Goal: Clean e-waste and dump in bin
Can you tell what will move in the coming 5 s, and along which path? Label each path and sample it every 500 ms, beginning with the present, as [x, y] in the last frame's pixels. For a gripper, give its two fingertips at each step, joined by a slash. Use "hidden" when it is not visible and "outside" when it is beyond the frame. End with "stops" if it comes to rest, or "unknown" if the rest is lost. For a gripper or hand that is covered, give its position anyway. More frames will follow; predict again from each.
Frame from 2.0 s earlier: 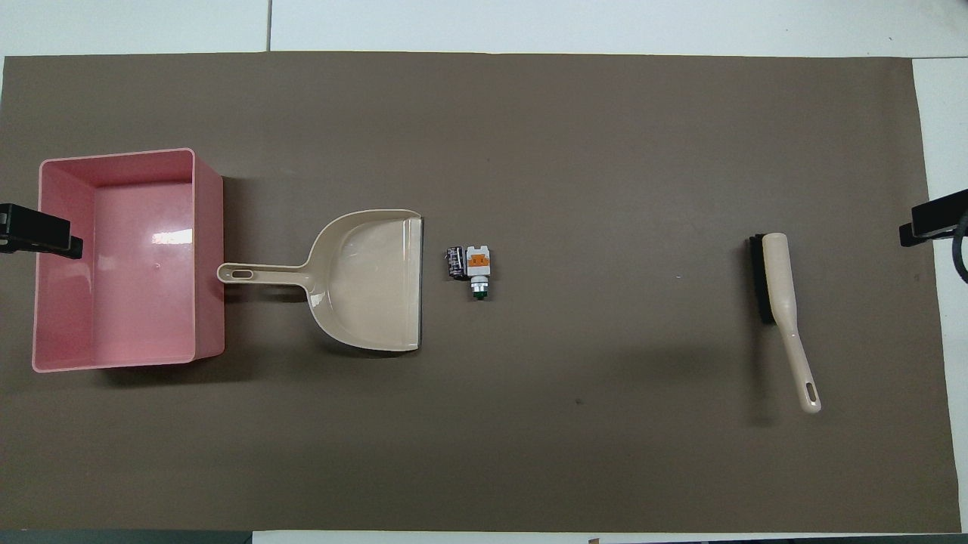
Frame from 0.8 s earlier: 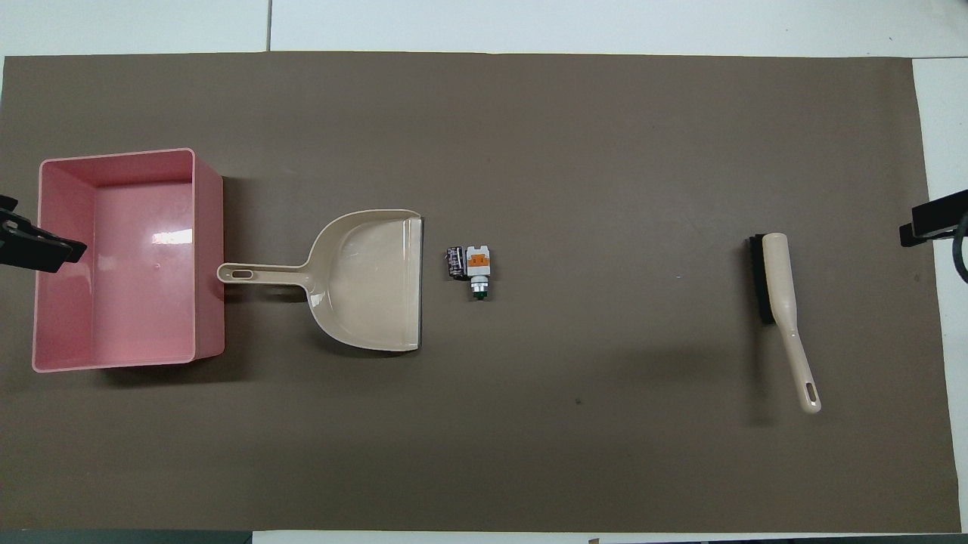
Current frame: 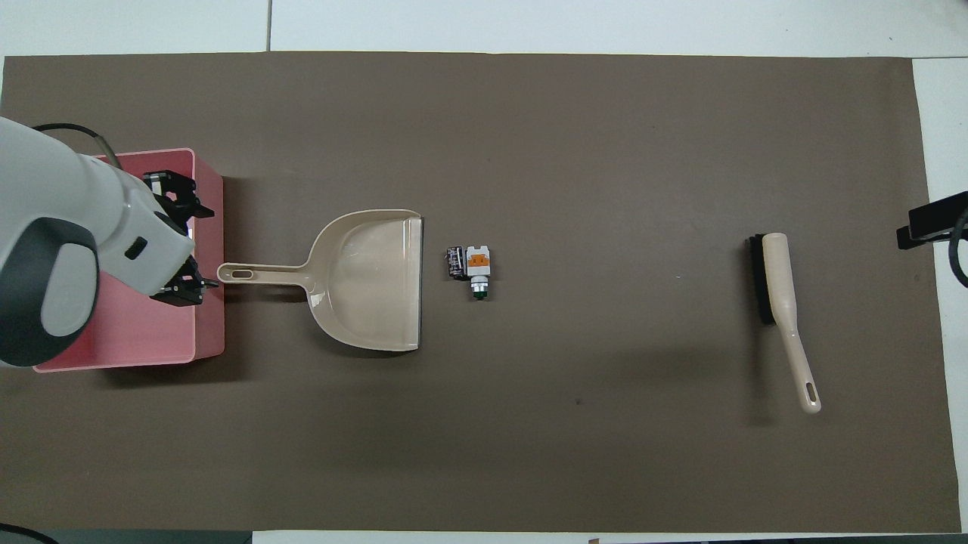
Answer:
beige dustpan: [351, 280] [351, 280] [351, 280] [351, 279] [350, 277] [346, 275] [363, 278] [374, 280] stops
beige hand brush with black bristles: [782, 310] [782, 310] [782, 310] [782, 310] [782, 310] [781, 310] [778, 310] [774, 306] [701, 286] [618, 294] [561, 300]
robot's left gripper: [202, 277]/[198, 213] [273, 303]/[270, 248] [278, 302]/[275, 253] [292, 305]/[288, 258] [293, 289]/[291, 271] [279, 279]/[280, 260] [303, 281]/[305, 262] [312, 278]/[313, 259] stops
robot's right gripper: outside/[907, 237] outside/[889, 256] [893, 303]/[826, 307] [842, 330]/[784, 335] [825, 346]/[772, 351] [817, 352]/[771, 357] [804, 354]/[778, 357] [799, 354]/[784, 356] [726, 332]/[710, 336] [644, 336]/[627, 339] [584, 341]/[568, 344]

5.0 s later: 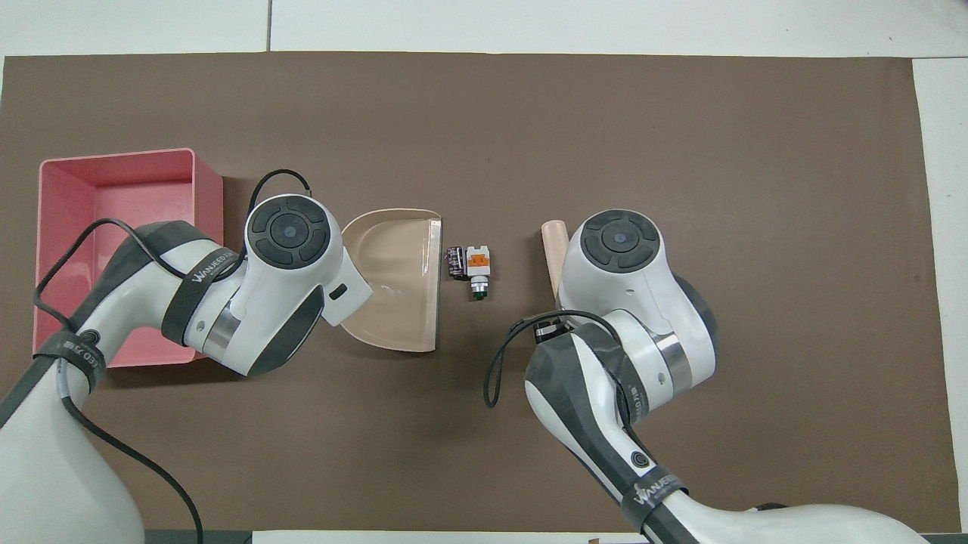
beige dustpan: [375, 280] [375, 280] [375, 280] [375, 280] [375, 280] [370, 280] [369, 280] [367, 278] [361, 272] [314, 263] [170, 242]
beige hand brush with black bristles: [564, 299] [533, 306] [513, 305] [485, 300] [452, 310] [433, 315] [422, 319] [445, 314] [577, 274] [725, 269] [795, 274]
black capacitor: [455, 261] [455, 261] [455, 261] [445, 263] [414, 263] [392, 263] [392, 261] [389, 260] [384, 253] [336, 243] [180, 216]
white push-button switch with orange label: [478, 270] [478, 270] [478, 270] [465, 270] [438, 275] [417, 278] [404, 279] [394, 286] [391, 280] [350, 272] [213, 250]
robot's left gripper: [311, 278]/[313, 259] [311, 278]/[313, 259] [311, 278]/[313, 259] [311, 278]/[313, 260] [311, 279]/[312, 260] [307, 279]/[309, 261] [307, 280]/[309, 261] [307, 280]/[309, 261] [302, 274]/[304, 255] [250, 266]/[251, 246] [92, 254]/[92, 230]
robot's right gripper: [588, 340]/[573, 343] [557, 350]/[542, 353] [537, 353]/[522, 354] [502, 345]/[487, 346] [466, 362]/[451, 362] [443, 367]/[427, 367] [420, 374]/[404, 373] [445, 369]/[429, 369] [578, 324]/[561, 326] [757, 323]/[739, 325] [822, 324]/[805, 324]

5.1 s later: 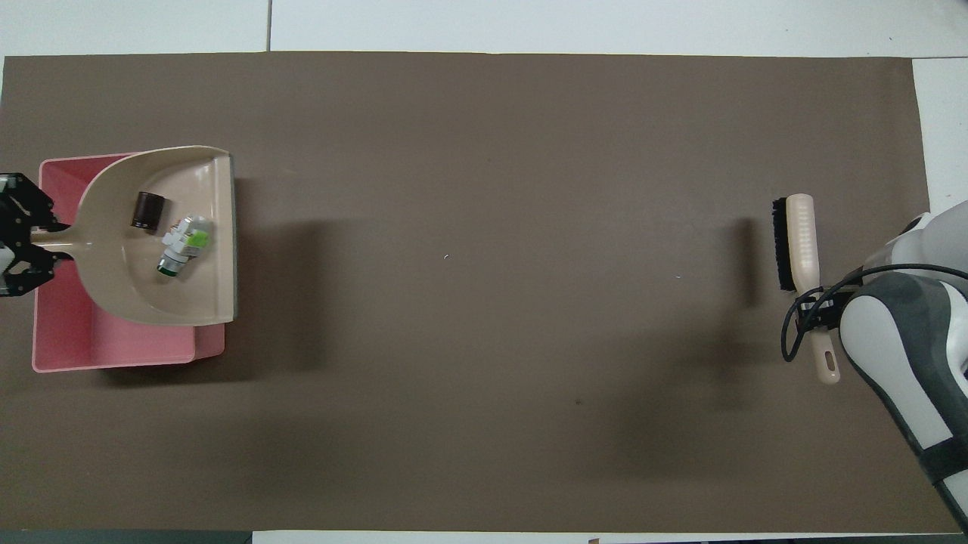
beige dustpan: [139, 237] [69, 242] [48, 254] [45, 265] [73, 267] [216, 275] [330, 280] [348, 275] [352, 282] stops
beige hand brush with black bristles: [805, 275] [791, 285] [786, 292] stops
black capacitor: [147, 210] [56, 219] [88, 247] [168, 283] [185, 290] [178, 284] hidden hidden hidden hidden hidden
white push-button switch with orange label: [183, 245] [107, 250] [120, 282] [176, 322] [188, 332] [188, 332] hidden hidden hidden hidden [188, 332]
robot's left gripper: [58, 251]/[57, 228] outside outside outside outside [129, 265]/[135, 242] [271, 277]/[274, 257] [283, 274]/[285, 255] [288, 281]/[290, 263] [286, 292]/[289, 239] [224, 297]/[194, 243]
robot's right gripper: [819, 325]/[802, 325] [804, 332]/[788, 333] [807, 335]/[792, 336] [836, 319]/[784, 322] [876, 274]/[811, 279] outside/[906, 248] outside/[928, 249] outside/[899, 254] outside/[883, 252] stops

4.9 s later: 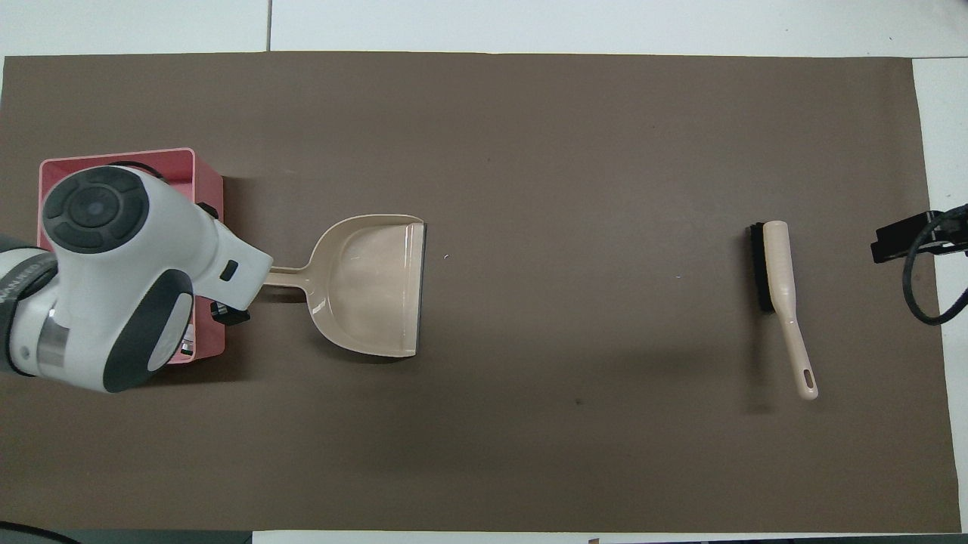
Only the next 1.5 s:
robot's left gripper: [239, 297]/[220, 239] [205, 280]/[145, 255] [115, 246]/[42, 239] [75, 257]/outside

